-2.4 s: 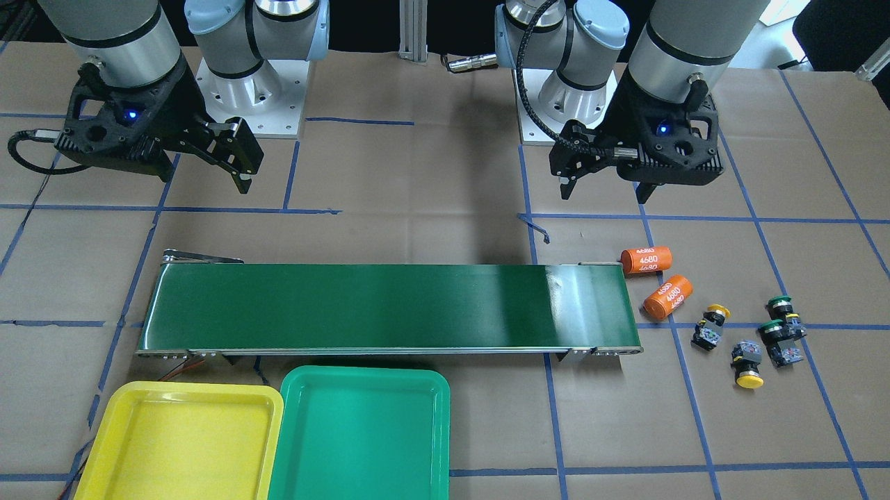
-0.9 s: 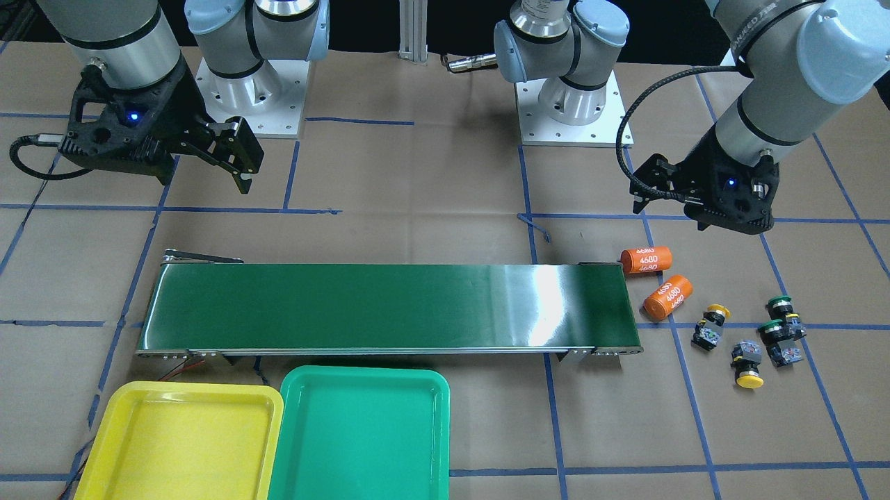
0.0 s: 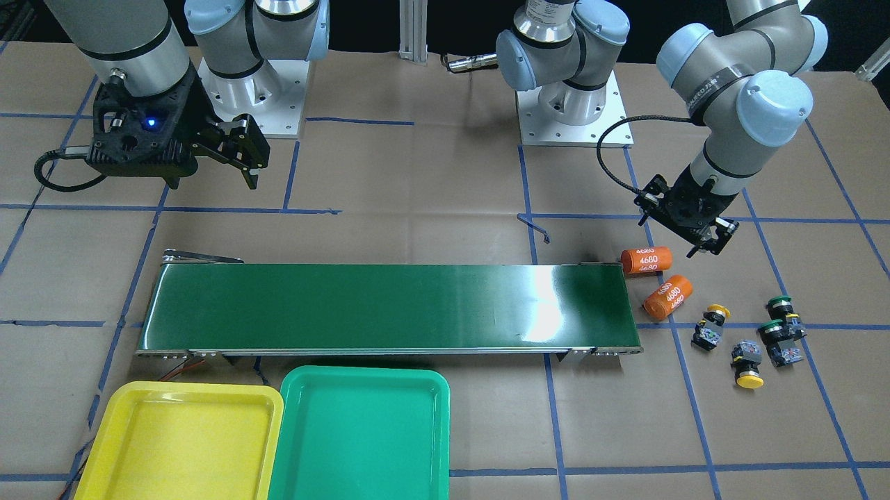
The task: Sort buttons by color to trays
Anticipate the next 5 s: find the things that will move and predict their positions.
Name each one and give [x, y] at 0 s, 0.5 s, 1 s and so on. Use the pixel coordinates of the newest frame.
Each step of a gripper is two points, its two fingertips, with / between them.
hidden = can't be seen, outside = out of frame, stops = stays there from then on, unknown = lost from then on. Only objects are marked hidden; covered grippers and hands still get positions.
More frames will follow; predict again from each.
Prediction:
orange cylinder marked 4680: [647, 260] [647, 260] [646, 260] [644, 260] [652, 262] [668, 267] [631, 275] [586, 282] [562, 286] [537, 290] [508, 291]
robot's left gripper: [684, 253]/[641, 224] [666, 254]/[634, 220] [657, 265]/[633, 228] [649, 273]/[631, 241] [650, 273]/[639, 252] [673, 281]/[661, 257] [625, 291]/[620, 265] [588, 297]/[585, 270] [599, 305]/[592, 264] [677, 302]/[655, 259] [697, 305]/[666, 268]
robot's right gripper: [252, 184]/[180, 184] [255, 179]/[183, 189] [262, 166]/[201, 202] [287, 168]/[259, 221] [307, 197]/[290, 251] [309, 199]/[294, 254] [307, 203]/[300, 257] [307, 203]/[305, 256] [309, 202]/[305, 255] [316, 216]/[309, 267] [373, 252]/[364, 299]

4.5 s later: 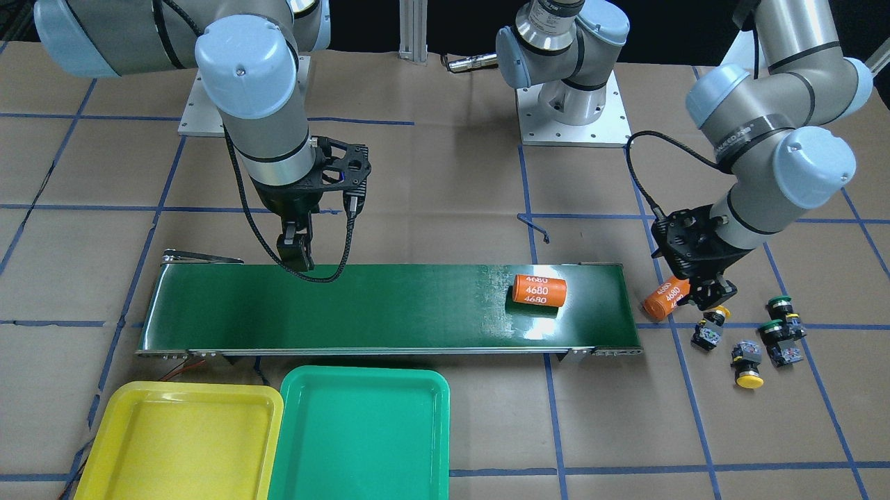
orange cylinder marked 4680: [538, 290] [509, 291] [480, 292] [450, 292] [420, 292] [390, 292] [360, 292] [330, 292] [300, 292] [268, 291] [235, 291]
orange cylinder marked 4680: [667, 296] [667, 296] [668, 296] [670, 297] [650, 292] [612, 283] [581, 281] [558, 289] [534, 296] [503, 296] [473, 296]
robot's left gripper: [676, 302]/[653, 259] [697, 304]/[667, 267] [678, 311]/[650, 277] [671, 310]/[656, 289] [674, 303]/[659, 280] [627, 294]/[619, 269] [588, 297]/[586, 270] [622, 310]/[608, 266] [714, 316]/[675, 279] [735, 336]/[688, 314] [723, 335]/[694, 322]
robot's right gripper: [316, 215]/[309, 267] [372, 251]/[363, 299] [381, 248]/[373, 297] [338, 210]/[329, 264] [305, 187]/[294, 242] [305, 185]/[294, 241] [305, 185]/[294, 240] [305, 185]/[293, 240] [306, 185]/[295, 240] [306, 186]/[295, 241] [297, 188]/[284, 244]

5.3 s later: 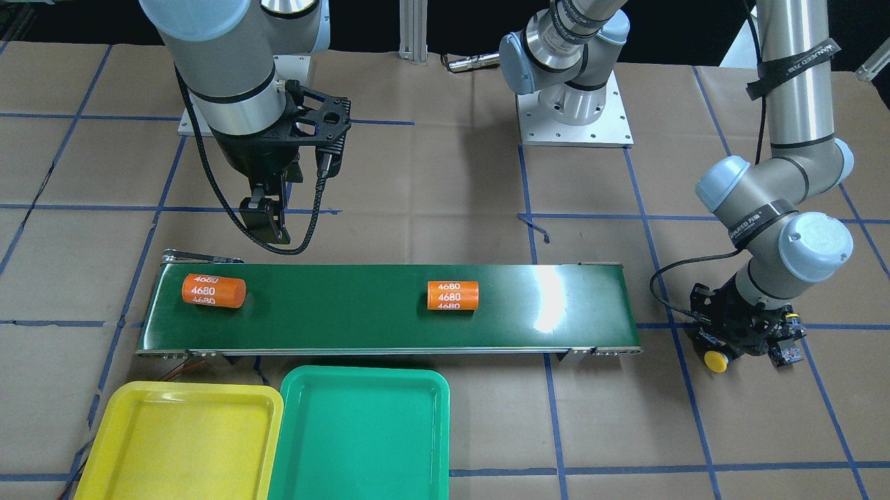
orange cylinder marked 4680: [213, 290] [181, 290] [148, 290] [122, 292] [102, 293] [102, 293] [102, 293] [102, 293] [102, 293] [106, 287] [106, 285]
orange cylinder marked 4680: [452, 296] [422, 296] [393, 296] [363, 296] [333, 296] [302, 296] [271, 296] [242, 295] [212, 294] [184, 293] [147, 310]
yellow push button: [711, 326] [674, 314] [638, 301] [596, 298] [556, 297] [528, 296] [500, 296] [472, 296] [445, 296] [418, 296] [382, 303]
yellow push button: [726, 356] [726, 356] [726, 356] [726, 356] [726, 356] [726, 356] [725, 355] [714, 352] [699, 346] [605, 311] [569, 310]
robot's left gripper: [718, 334]/[698, 324] [705, 326]/[685, 312] [647, 314]/[633, 294] [593, 307]/[585, 283] [630, 324]/[606, 277] [742, 344]/[702, 305] [757, 367]/[719, 331] [729, 360]/[711, 342] [708, 351]/[695, 335] [615, 322]/[608, 304] [576, 317]/[569, 284]
robot's right gripper: [296, 184]/[283, 240] [298, 181]/[286, 237] [299, 181]/[286, 237] [299, 181]/[287, 237] [299, 181]/[287, 237] [301, 181]/[289, 237] [326, 198]/[315, 252] [400, 237]/[392, 288] [423, 268]/[419, 317] [403, 272]/[406, 319] [377, 278]/[376, 322]

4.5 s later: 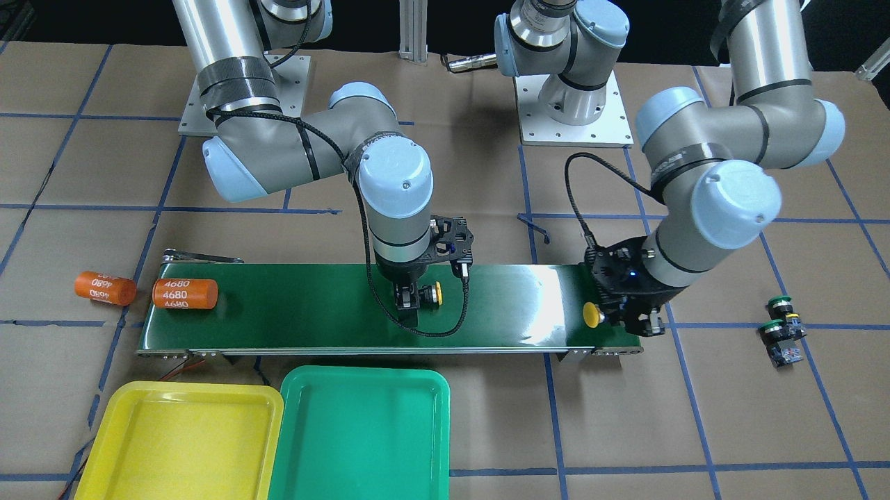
orange cylinder marked 4680: [185, 293] [148, 310] [110, 326] [82, 339] hidden hidden hidden [75, 358] stops
yellow push button: [419, 296] [383, 303] [347, 310] [305, 330] [244, 389] [193, 439] stops
yellow push button: [606, 311] [570, 310] [534, 309] [499, 308] [469, 308] [439, 308] [409, 308] [379, 309] [349, 309] [318, 309] [285, 308]
green push button: [780, 344] [780, 344] [780, 344] [780, 344] [780, 344] [780, 344] [780, 344] [776, 344] [768, 343] [762, 343] hidden
robot's left gripper: [617, 323]/[611, 305] [576, 317]/[569, 285] [617, 314]/[603, 276] [727, 318]/[697, 285] [788, 345]/[747, 320] [801, 361]/[759, 345] [799, 363]/[758, 348] [787, 355]/[757, 344] [782, 354]/[760, 345] [744, 351]/[722, 334] [659, 323]/[646, 300]
robot's right gripper: [404, 272]/[407, 319] [378, 278]/[377, 322] [349, 293]/[348, 314] [283, 319]/[280, 343] [188, 398]/[179, 423] [173, 421]/[160, 456] [179, 360]/[154, 422] [272, 276]/[252, 333] [343, 250]/[332, 299] [317, 271]/[307, 318] [299, 278]/[288, 324]

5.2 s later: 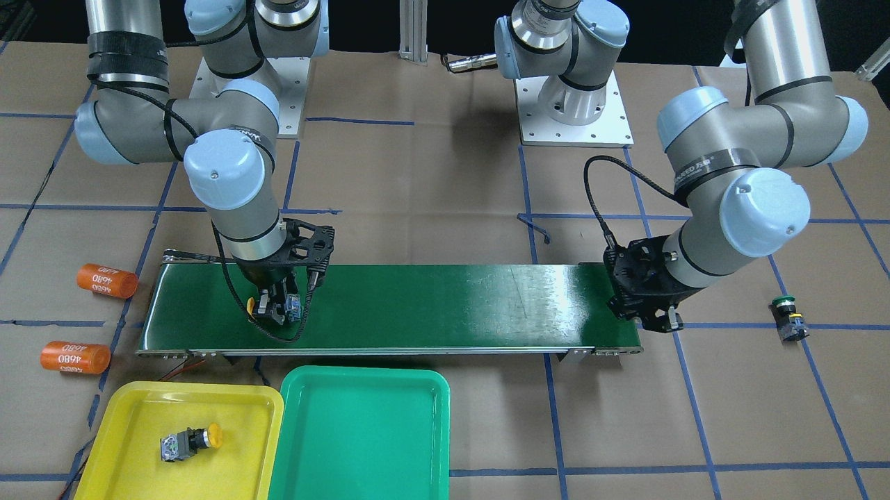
yellow push button: [274, 307] [236, 317] hidden hidden hidden hidden hidden hidden hidden hidden hidden
green push button: hidden [578, 285] [562, 286] [535, 288] [508, 289] [481, 290] [453, 290] [425, 290] [396, 289] [366, 290] [341, 319]
robot's left gripper: [631, 316]/[622, 292] [586, 301]/[585, 278] [583, 312]/[580, 273] [692, 318]/[667, 274] [784, 318]/[740, 291] [816, 343]/[772, 325] [802, 344]/[770, 331] [797, 337]/[780, 329] [757, 334]/[740, 321] [628, 328]/[622, 310] [568, 315]/[565, 294]
robot's right gripper: [292, 287]/[283, 323] [250, 309]/[245, 326] [216, 377]/[212, 397] [188, 477]/outside [179, 453]/outside [251, 337]/[239, 402] [310, 255]/[301, 311] [356, 253]/[351, 305] [385, 258]/[385, 307] [365, 269]/[369, 315] [331, 284]/[330, 316]

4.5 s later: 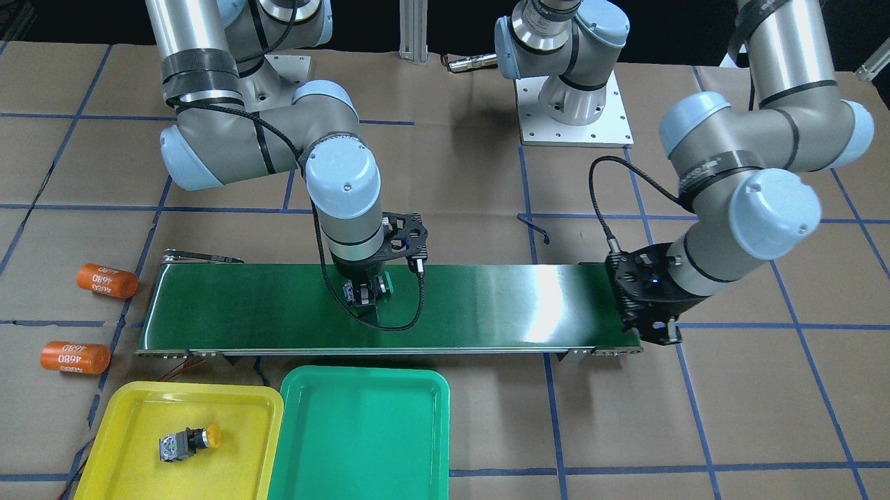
green push button: [367, 289] [341, 318] [316, 347] [303, 373] [333, 389] [357, 403] stops
green push button: hidden hidden hidden [521, 294] [492, 294] [463, 294] [434, 294] [406, 296] [376, 297] [347, 297] [308, 309]
robot's left gripper: [631, 329]/[624, 310] [569, 316]/[566, 295] [563, 320]/[551, 276] [582, 285]/[546, 237] [634, 223]/[571, 197] [643, 197]/[577, 194] [646, 197]/[581, 196] [647, 198]/[582, 196] [654, 193]/[588, 190] [666, 175]/[598, 170] [676, 151]/[608, 148]
robot's right gripper: [366, 269]/[370, 315] [332, 284]/[331, 317] [298, 309]/[295, 331] [304, 379]/[300, 404] [340, 396]/[336, 424] [324, 322]/[313, 383] [333, 237]/[320, 296] [384, 243]/[373, 294] [378, 263]/[372, 310] [346, 272]/[338, 315] [308, 292]/[302, 316]

